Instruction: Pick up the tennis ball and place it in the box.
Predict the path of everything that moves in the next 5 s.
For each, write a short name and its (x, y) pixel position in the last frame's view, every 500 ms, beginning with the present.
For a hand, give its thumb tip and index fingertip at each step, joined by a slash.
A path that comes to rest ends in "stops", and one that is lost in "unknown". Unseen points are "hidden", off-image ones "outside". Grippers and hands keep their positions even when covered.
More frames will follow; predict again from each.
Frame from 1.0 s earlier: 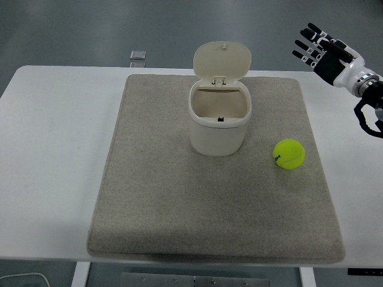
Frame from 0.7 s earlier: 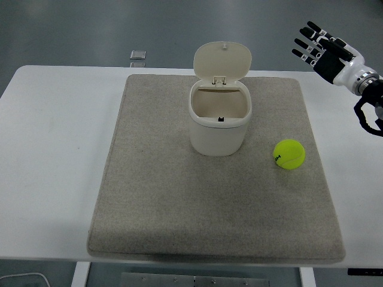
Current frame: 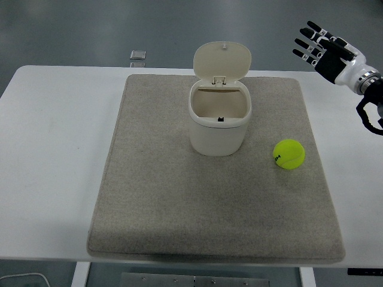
yellow tennis ball: (289, 154) (289, 154) (289, 154) (289, 154) (289, 154) (289, 154) (289, 154) (289, 154) (289, 156) (290, 150) (295, 119)
black and white robot hand: (321, 42)/(308, 23) (313, 54)/(302, 34) (296, 62)/(300, 40) (305, 106)/(295, 70) (303, 141)/(284, 101) (296, 155)/(278, 115) (295, 167)/(276, 127) (296, 171)/(277, 132) (295, 171)/(277, 139) (293, 164)/(278, 135) (299, 135)/(282, 103)

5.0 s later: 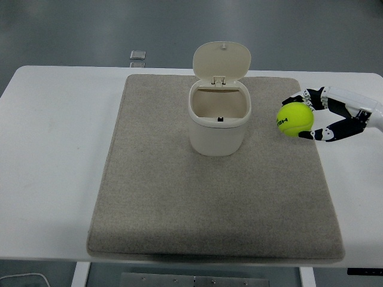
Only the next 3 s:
yellow tennis ball: (295, 119) (253, 97) (238, 91) (231, 94) (233, 96) (226, 110) (223, 116)
black and white robot hand: (299, 135)/(282, 103) (257, 113)/(240, 80) (240, 106)/(227, 73) (233, 109)/(220, 76) (236, 112)/(223, 78) (251, 115)/(235, 75) (279, 99)/(268, 61)

